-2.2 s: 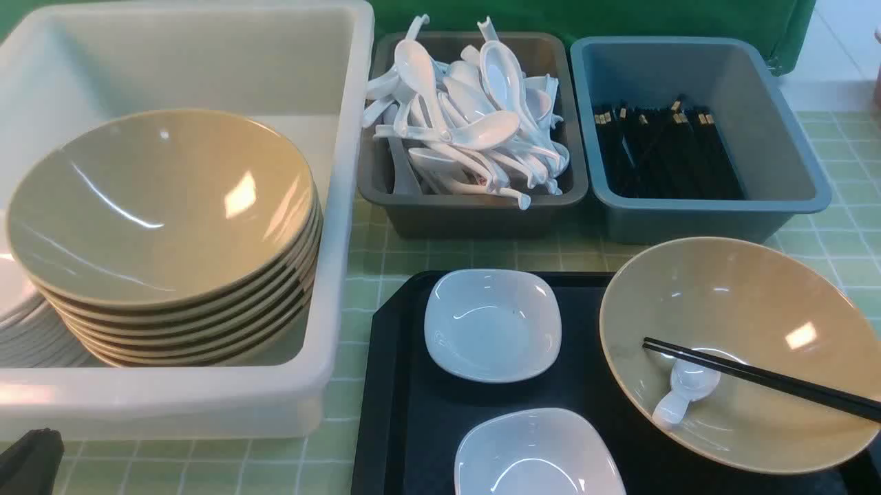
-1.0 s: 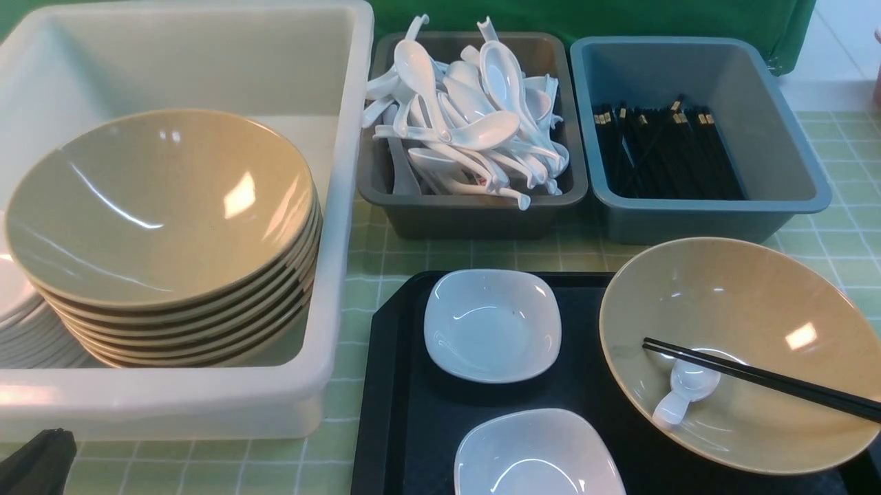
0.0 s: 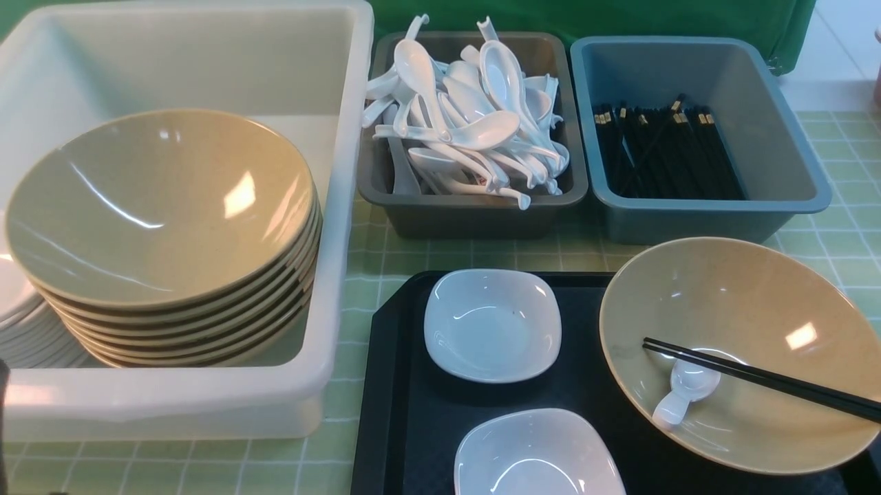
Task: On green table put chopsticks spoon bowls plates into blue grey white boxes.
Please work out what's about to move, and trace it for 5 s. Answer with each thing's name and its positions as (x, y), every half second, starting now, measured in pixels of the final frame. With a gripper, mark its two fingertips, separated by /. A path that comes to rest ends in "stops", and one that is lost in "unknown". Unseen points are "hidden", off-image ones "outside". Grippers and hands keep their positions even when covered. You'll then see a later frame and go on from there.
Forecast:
robot's left gripper: outside outside outside (178, 150)/(178, 150) (288, 308)/(288, 308) (288, 305)/(288, 305) stops
robot's right gripper: outside outside outside (791, 231)/(822, 211) (742, 368)/(780, 323) (751, 369)/(755, 365) (747, 330)/(751, 327) (752, 363)/(759, 358) (727, 339)/(772, 314) (735, 387)/(775, 363) (759, 383)/(764, 380)

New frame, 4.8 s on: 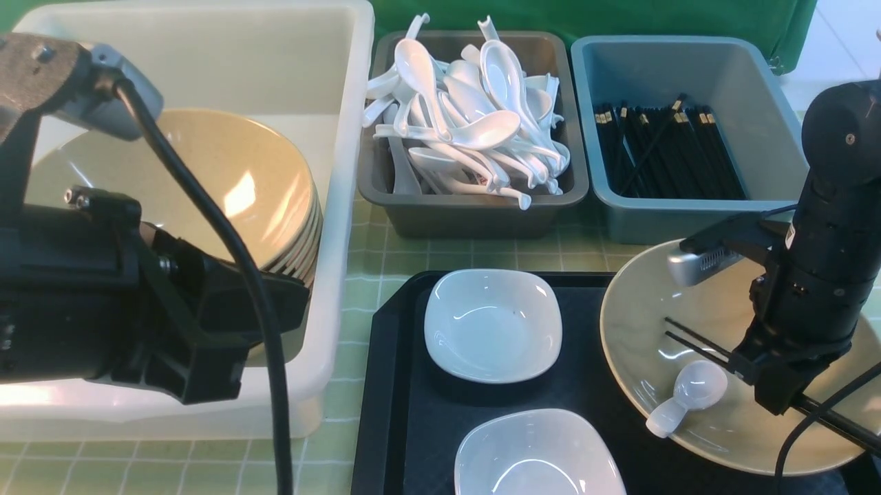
pair of black chopsticks: (782, 389) (774, 368) (768, 337) (743, 265) (675, 150) (661, 140) (661, 154) (661, 154) (661, 154) hidden hidden
robot's left gripper: (289, 300)/(289, 300) (289, 300)/(289, 300) (291, 292)/(291, 292) (370, 306)/(370, 306) (415, 239)/(416, 239) (415, 227)/(415, 227) (390, 248)/(390, 248) (334, 266)/(334, 266) (413, 258)/(415, 260) (595, 287)/(643, 330) (661, 341)/(707, 382)
robot's right gripper: (756, 380)/(761, 377) (750, 360)/(755, 357) (727, 308)/(732, 307) (708, 232)/(713, 233) (660, 118)/(664, 122) (661, 109)/(666, 116) (710, 55)/(738, 73) (719, 20)/(757, 30) (879, 269)/outside outside outside

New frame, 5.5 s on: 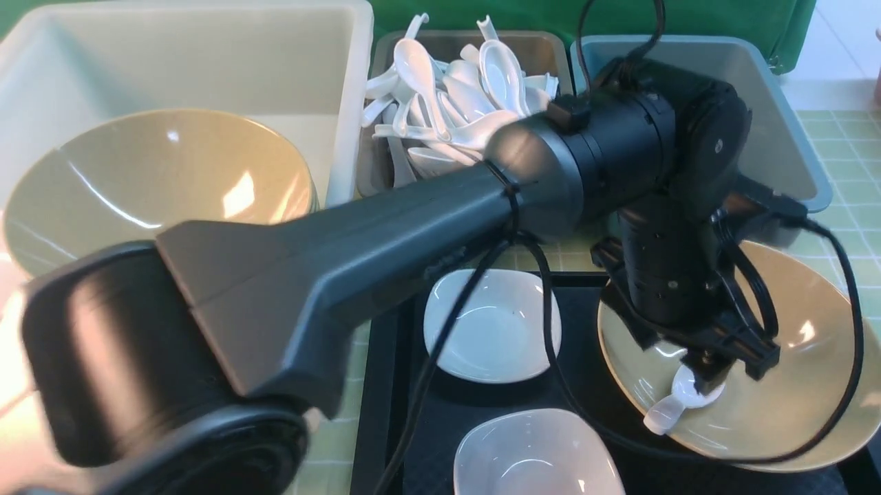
white soup spoon: (687, 393) (687, 393) (687, 393) (687, 393) (687, 393) (678, 387) (648, 305) (600, 113) (515, 96) (446, 81) (446, 81)
robot's left gripper: (671, 347)/(717, 387) (545, 324)/(546, 325) (396, 406)/(396, 406) (393, 403)/(393, 403) (411, 398)/(411, 398) (414, 393)/(414, 393) (414, 388)/(414, 388) (316, 300)/(316, 300) (307, 268)/(307, 268) (306, 260)/(306, 260) (428, 244)/(428, 244)
robot's right gripper: outside (867, 366)/(873, 358) (686, 338)/(695, 336) (643, 348)/(693, 372) (636, 360)/(691, 388) (655, 381)/(674, 390) (672, 323)/(690, 328) (601, 117)/(617, 117) (470, 72)/(483, 72) (464, 37)/(501, 36) outside

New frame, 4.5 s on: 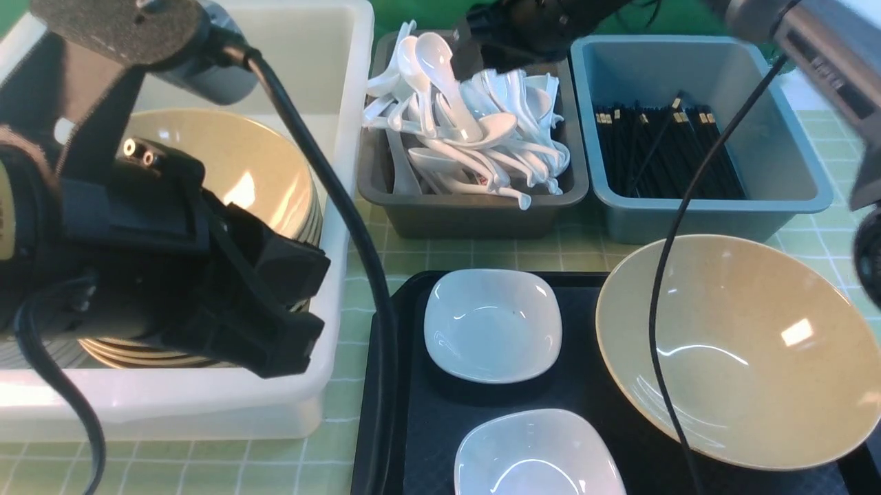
large beige bowl: (739, 352) (739, 352) (739, 352) (739, 352) (703, 314) (659, 221) (406, 117) (202, 133) (170, 183) (155, 198) (156, 197)
robot's left gripper: (306, 260)/(306, 260) (428, 244)/(428, 244) (492, 310)/(514, 325) (579, 307)/(634, 326) (595, 280)/(596, 280) (556, 167)/(558, 167) (292, 16)/(294, 15) (13, 135)/(14, 133) (40, 226)/(54, 218) outside/(36, 188) (350, 232)/(419, 237)
robot's right gripper: (464, 37)/(501, 36) outside (791, 257)/(825, 234) outside outside outside (658, 150)/(661, 148) (441, 164)/(444, 161) (435, 162)/(439, 158) (523, 186)/(530, 181) (650, 216)/(658, 204)

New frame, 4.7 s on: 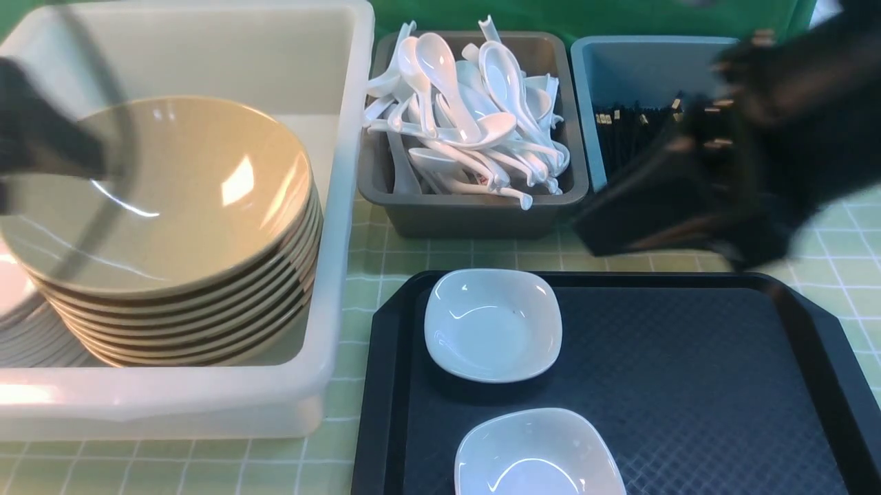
small white square dish: (493, 325) (493, 325) (493, 325) (499, 327) (531, 339) (418, 300) (209, 227) (0, 154) (0, 214) (0, 261) (0, 261)
robot's left gripper: (7, 188)/(93, 165) (460, 281)/(529, 295) (436, 326)/(496, 345) (421, 315)/(479, 335) (466, 340)/(497, 347) (501, 310)/(502, 310) (297, 97)/(299, 97) outside outside outside outside
robot's right gripper: (575, 181)/(583, 173) (665, 248)/(673, 234) (698, 249)/(707, 232) (698, 252)/(707, 232) (700, 264)/(710, 243) (700, 269)/(711, 246) (630, 219)/(639, 192) (234, 107)/(236, 103) (183, 146)/(185, 143) (212, 166)/(215, 161) outside

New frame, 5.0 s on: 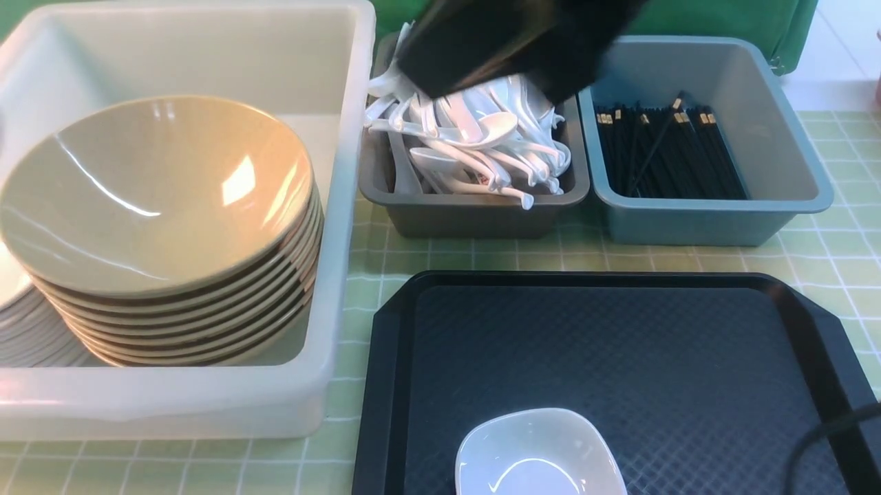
small white square dish: (538, 467) (538, 467) (538, 467) (546, 470) (465, 313) hidden (0, 257) stops
robot's left gripper: outside (372, 306)/(436, 336) (453, 428)/(514, 456) outside (470, 359)/(472, 360) outside outside outside outside outside/(28, 162) (221, 179)/(223, 179)
robot's right gripper: (406, 11)/(412, 4) (683, 258)/(688, 245) (785, 293)/(790, 275) (786, 305)/(792, 284) (771, 246)/(779, 223) (407, 117)/(416, 100) (159, 277)/(168, 254) (163, 295)/(172, 268) (166, 295)/(175, 268) (293, 178)/(306, 159) (607, 128)/(625, 115)

